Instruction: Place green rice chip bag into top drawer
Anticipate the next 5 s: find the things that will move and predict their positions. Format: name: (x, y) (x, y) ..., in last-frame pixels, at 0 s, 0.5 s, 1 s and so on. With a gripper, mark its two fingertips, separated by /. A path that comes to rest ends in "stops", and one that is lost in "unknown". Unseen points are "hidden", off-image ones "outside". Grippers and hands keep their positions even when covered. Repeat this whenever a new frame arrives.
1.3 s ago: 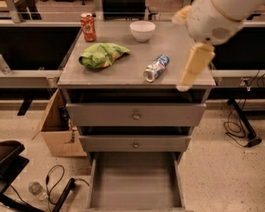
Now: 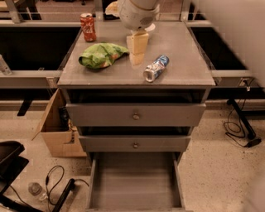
green rice chip bag: (101, 55) (101, 55) (101, 55) (101, 55) (101, 55) (101, 55) (99, 55) (99, 55) (106, 52) (121, 43) (130, 24)
robot gripper: (136, 66)/(106, 11) (127, 63)/(93, 13) (121, 59)/(86, 13) (117, 54)/(82, 14) (114, 57)/(77, 25) (109, 61)/(74, 37) (103, 62)/(75, 44) (99, 63)/(78, 50) (104, 56)/(87, 44) (117, 43)/(104, 31) outside

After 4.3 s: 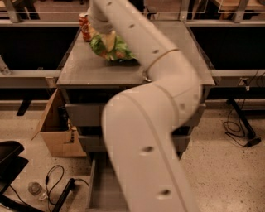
green rice chip bag: (113, 48) (130, 31) (132, 9) (84, 29) (76, 75) (84, 103) (87, 109) (101, 125) (126, 145) (142, 160) (147, 170)
robot gripper: (109, 50)/(94, 38) (125, 36)/(113, 24) outside (69, 36)/(55, 7) (77, 77)/(66, 50) (87, 104)/(82, 80) (90, 111)/(86, 87) (103, 126)/(100, 104) (129, 146)/(128, 125) (146, 161)/(147, 142) (151, 170)/(152, 153)

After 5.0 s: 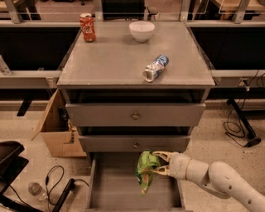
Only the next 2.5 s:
green rice chip bag: (147, 170) (147, 176) (149, 174) (149, 174) (149, 172) (149, 171)
robot gripper: (151, 170)/(152, 153) (149, 174)/(150, 158) (151, 172)/(152, 158) (151, 172)/(152, 158) (151, 171)/(152, 156) (151, 169)/(152, 154)

